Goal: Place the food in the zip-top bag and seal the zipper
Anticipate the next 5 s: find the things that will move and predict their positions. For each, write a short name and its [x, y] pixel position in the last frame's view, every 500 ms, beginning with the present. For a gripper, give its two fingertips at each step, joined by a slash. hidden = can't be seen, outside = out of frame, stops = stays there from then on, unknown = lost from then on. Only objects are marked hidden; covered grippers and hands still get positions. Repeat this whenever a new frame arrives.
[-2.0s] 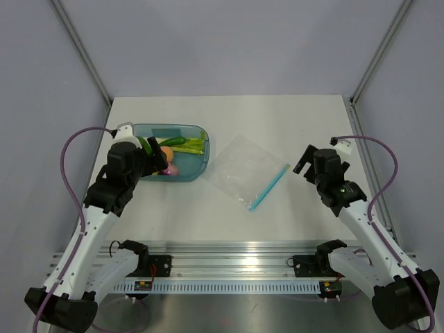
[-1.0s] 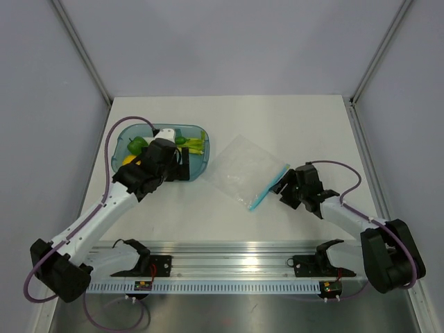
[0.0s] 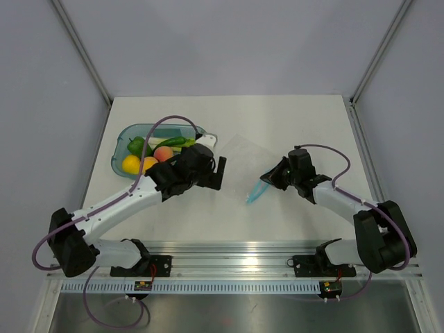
clear zip-top bag with blue zipper: [244, 169] [243, 167] [242, 165] [240, 166] [241, 168] [251, 164] [274, 143] [277, 178] [271, 182] [269, 180] [266, 178]
robot's left gripper: [196, 171]/[220, 178] [235, 178]/[255, 188] [245, 177]/[252, 180] [246, 173]/[246, 173] [249, 171]/[249, 171] [245, 166]/[245, 166] [257, 153]/[257, 153] [242, 179]/[256, 179] [254, 175]/[255, 175] [252, 176]/[252, 176] [248, 175]/[248, 175]
robot's right gripper: [262, 178]/[262, 178] [255, 172]/[255, 172] [257, 173]/[257, 173] [265, 160]/[273, 167] [266, 169]/[280, 180] [271, 174]/[271, 174] [289, 125]/[289, 125] [268, 170]/[268, 170] [262, 171]/[262, 171] [261, 177]/[264, 177] [265, 178]/[265, 178]

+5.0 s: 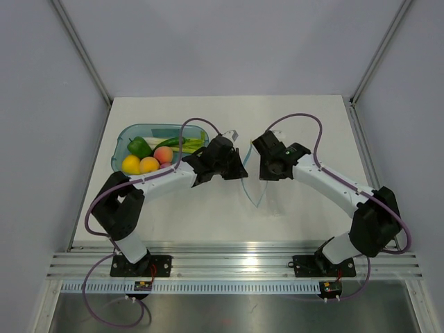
clear zip-top bag with blue zipper: [266, 178] [273, 173] [266, 172] [261, 169] [257, 169] [256, 169] [255, 169] [253, 170] [239, 166] [234, 166] [231, 166]
purple onion: [169, 169] hidden hidden [169, 169] [169, 169] [170, 170] [174, 174] [176, 174] [176, 164] [185, 156] [204, 158]
robot's left gripper: [247, 174]/[247, 174] [248, 167]/[248, 167] [230, 163]/[242, 163] [188, 147]/[204, 143] [158, 167]/[177, 159] [160, 173]/[176, 163] [162, 175]/[177, 165] [166, 176]/[178, 168] [164, 164]/[177, 155] [177, 153]/[189, 146] [197, 154]/[209, 147]
robot's right gripper: [266, 177]/[266, 177] [277, 163]/[277, 163] [266, 164]/[266, 164] [257, 159]/[257, 159] [252, 160]/[252, 160] [252, 161]/[252, 161] [252, 161]/[252, 161] [250, 162]/[250, 162] [235, 154]/[235, 154] [227, 158]/[227, 158] [223, 159]/[223, 159]

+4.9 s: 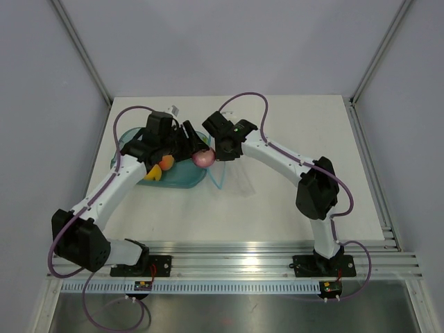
clear zip-top bag with blue zipper: [231, 166] [229, 168] [225, 169] [223, 171] stops
purple onion: [203, 157] [206, 162] [207, 166] [228, 176] stops
orange with green leaf: [151, 171] [151, 171] [151, 171] [151, 171] [151, 171] [151, 171] [150, 171] [158, 163] [182, 154] [201, 162] [213, 175]
robot's left gripper: [195, 153]/[207, 147] [199, 158]/[210, 152] [199, 162]/[211, 156] [194, 154]/[215, 148] [146, 161]/[167, 151] [139, 174]/[160, 164] [143, 177]/[158, 169] [138, 163]/[153, 155] [173, 156]/[189, 152] [198, 165]/[212, 161] [196, 167]/[216, 161]

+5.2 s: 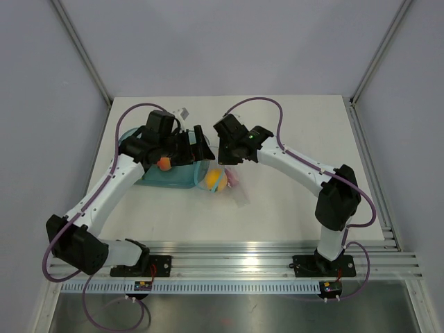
clear zip-top bag with blue zipper: [221, 171] [222, 171] [227, 174] [228, 174] [227, 174] [226, 175] [227, 175] stops
purple onion: [231, 178] [232, 174] [237, 178] [238, 178] [237, 178] [237, 178] [238, 178] [241, 179] [243, 179] [246, 179] [248, 178]
orange with green leaf: [216, 180] [218, 176] [223, 180] [224, 179] [223, 180] [222, 181] [223, 182] [227, 183] [230, 185] stops
peach: [164, 162] [164, 162] [164, 162] [164, 162] [168, 151] [192, 157] [208, 164] [215, 164] [222, 165] [228, 166] [234, 167]
robot's left gripper: [193, 161]/[214, 157] [154, 162]/[175, 152] [150, 169]/[171, 159] [155, 167]/[172, 157] [152, 159]/[166, 152] [190, 160]/[203, 159] [205, 167]/[217, 165] [212, 168]/[224, 164] [207, 171]/[227, 165] [199, 167]/[218, 166] [147, 160]/[167, 153]

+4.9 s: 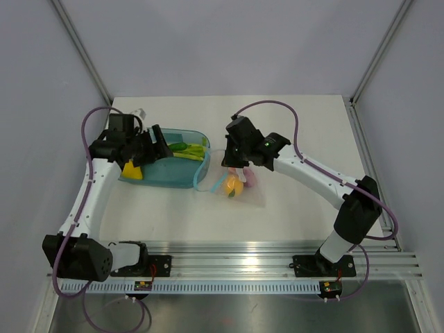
green bell pepper: hidden [141, 154] [141, 153] [141, 153] [141, 154] [139, 155] [139, 161] [140, 165] stops
robot's left gripper: [154, 160]/[173, 154] [125, 170]/[144, 160] [120, 174]/[139, 164] [124, 171]/[136, 165] [120, 174]/[139, 162] [124, 181]/[140, 169] [124, 175]/[134, 167] [133, 162]/[149, 153] [123, 164]/[145, 154] [128, 167]/[145, 156] [132, 167]/[148, 156]

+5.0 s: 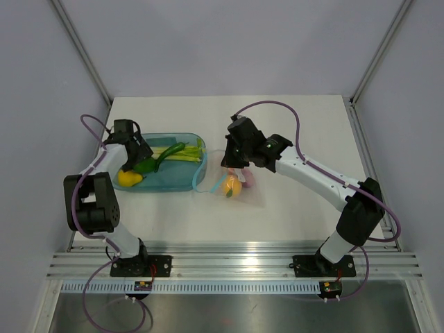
clear zip-top bag with blue zipper: [229, 177] [229, 177] [230, 177] [229, 177] [229, 177] [231, 177] [235, 176] [231, 176] [233, 175] [234, 171] [243, 157]
purple onion: [246, 178] [246, 178] [247, 178] [246, 178] [246, 178] [247, 178] [252, 179] [245, 179] [249, 180] [250, 177] [266, 164]
orange with green leaf: [232, 186] [232, 186] [232, 186] [231, 186] [230, 187] [232, 186] [235, 185] [232, 185] [237, 188] [240, 187] [256, 174]
peach: [234, 167] [234, 167] [234, 167] [234, 167] [234, 167] [234, 167] [236, 167] [231, 165] [235, 166] [234, 160] [250, 144]
green bell pepper: [144, 164] [139, 152] [174, 156] [202, 170] [210, 179] [213, 183] [217, 181] [215, 181] [219, 183] [225, 178] [238, 163]
yellow pear: [129, 178] [130, 174] [131, 171] hidden hidden hidden [130, 168] [130, 168] [130, 168] [130, 168] hidden
robot's left gripper: [132, 167]/[148, 156] [126, 157]/[143, 146] [161, 152]/[180, 148] [192, 174]/[209, 172] [201, 174]/[223, 173] [190, 176]/[202, 176] [193, 180]/[204, 180] [191, 177]/[204, 177] [202, 180]/[202, 180] [209, 171]/[209, 171] [215, 156]/[215, 156]
robot's right gripper: [223, 164]/[223, 164] [223, 164]/[223, 164] [223, 165]/[223, 165] [221, 164]/[221, 164] [221, 165]/[221, 165] [220, 165]/[220, 165] [223, 162]/[223, 162] [224, 162]/[224, 162] [229, 161]/[229, 161] [245, 163]/[247, 163] [254, 143]/[254, 143]

